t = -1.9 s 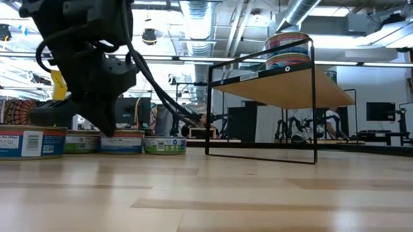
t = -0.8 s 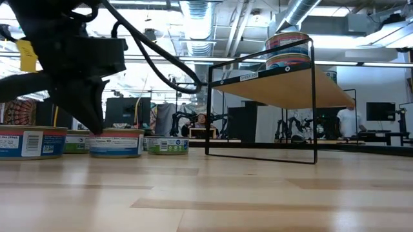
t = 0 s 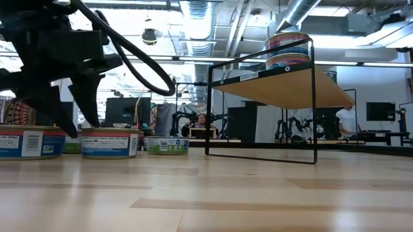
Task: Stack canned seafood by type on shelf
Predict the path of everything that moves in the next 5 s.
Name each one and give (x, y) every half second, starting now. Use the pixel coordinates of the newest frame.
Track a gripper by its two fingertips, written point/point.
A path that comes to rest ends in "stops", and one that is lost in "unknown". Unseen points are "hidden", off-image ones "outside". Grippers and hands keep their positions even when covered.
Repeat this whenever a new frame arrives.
blue and pink seafood can: (110, 143) (121, 143) (112, 139) (94, 132) (104, 130) (127, 131) (136, 131) (136, 131) (135, 128) (157, 103) (212, 0)
robot's left gripper: (95, 126)/(77, 135) (106, 131)/(98, 137) (98, 133)/(97, 133) (80, 136)/(80, 136) (64, 138)/(64, 138) (103, 83)/(99, 83) (141, 81)/(145, 73) (141, 108)/(150, 101) (130, 119)/(126, 120) (149, 94)/(141, 95) outside

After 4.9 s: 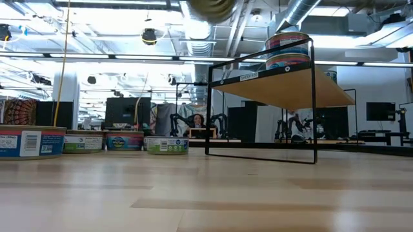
blue and pink seafood can: (212, 0) hidden (241, 0) (263, 4) (279, 16) (281, 27) (285, 19) (285, 19) (287, 20) (287, 22) (288, 24)
robot's left gripper: outside outside outside outside/(247, 5) (270, 12)/(267, 25) (270, 24)/(263, 38) (274, 17)/(267, 33) (275, 16)/(266, 33) stops

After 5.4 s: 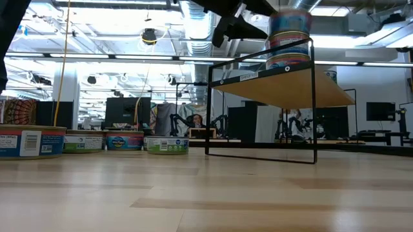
green and white tuna can: (168, 146) (168, 146) (168, 146) (168, 146) (168, 146) (168, 146) (168, 146) (169, 145) (153, 131) (159, 142) (162, 146)
robot's left gripper: (276, 15)/(266, 35) (271, 10)/(262, 30) outside/(234, 7) (184, 30)/(171, 23) (135, 94)/(122, 94) (158, 108)/(148, 118) (165, 131)/(156, 142) (152, 143)/(148, 147) (134, 153)/(134, 153) (143, 110)/(142, 111) (159, 120)/(151, 126)

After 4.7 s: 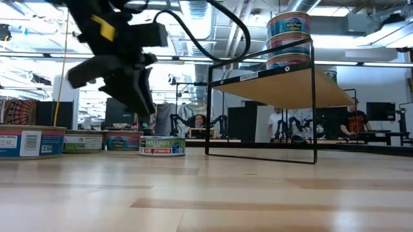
green and white tuna can: (162, 146) (162, 146) (162, 146) (167, 147) (171, 148) (176, 148) (177, 148) (177, 148) (172, 149) (149, 152) (149, 152)
robot's left gripper: (152, 113)/(148, 116) (165, 122)/(156, 125) (167, 128)/(160, 131) (164, 123)/(161, 130) (150, 139)/(136, 142) (171, 122)/(162, 130) (169, 126)/(157, 132) (181, 113)/(169, 116) (181, 129)/(166, 139) (169, 99)/(146, 101) (129, 133)/(115, 137)
robot's right gripper: outside outside/(290, 11) (213, 53)/(223, 68) (187, 96)/(205, 99) (188, 100)/(203, 103) (213, 138)/(227, 134) (205, 151)/(220, 145) (216, 151)/(227, 143) (216, 146)/(226, 140) (207, 138)/(219, 136) (178, 119)/(197, 125)

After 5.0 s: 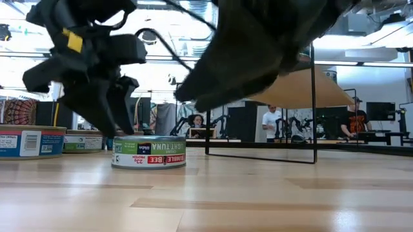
green and white tuna can: (149, 152) (152, 153) (153, 153) (148, 146) (141, 137) (201, 143) (278, 153) (294, 155) stops
robot's left gripper: (129, 133)/(115, 137) (136, 131)/(120, 133) (120, 132)/(97, 131) (130, 158)/(112, 162) (132, 154)/(110, 157) (158, 135)/(142, 137) (153, 131)/(134, 130) (179, 75)/(163, 70) (196, 71)/(184, 63) (205, 59)/(198, 52) (203, 65)/(195, 60)
robot's right gripper: (178, 119)/(197, 125) (183, 172)/(203, 161) (178, 173)/(198, 164) (176, 172)/(196, 165) (156, 150)/(177, 145) (127, 98)/(154, 100) (145, 106)/(169, 105) (245, 78)/(249, 86) (347, 122)/(322, 109) (312, 152)/(298, 132) (310, 162)/(301, 152)

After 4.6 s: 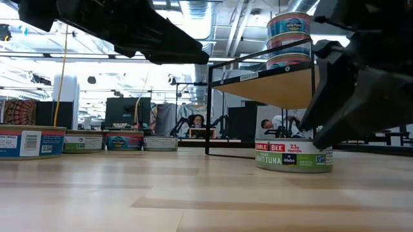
green and white tuna can: (294, 155) (296, 156) (298, 156) (297, 160) (296, 162) (296, 162) (292, 162) (286, 161) (284, 155) (284, 136) (256, 151)
robot's left gripper: (205, 59)/(198, 52) (202, 67)/(194, 62) (204, 70)/(198, 58) (227, 74)/(224, 59) (217, 74)/(206, 58) (230, 91)/(232, 71) (263, 125)/(269, 123) (247, 140)/(251, 141) (237, 160)/(237, 160) (218, 161)/(218, 161) (220, 132)/(221, 135)
robot's right gripper: (309, 155)/(296, 136) (312, 164)/(303, 155) (326, 166)/(319, 160) (346, 166)/(335, 159) (264, 98)/(260, 97) (359, 102)/(346, 106) (411, 94)/(385, 99) (405, 84)/(382, 91) (386, 71)/(363, 83) (374, 85)/(354, 93) (373, 82)/(353, 91)

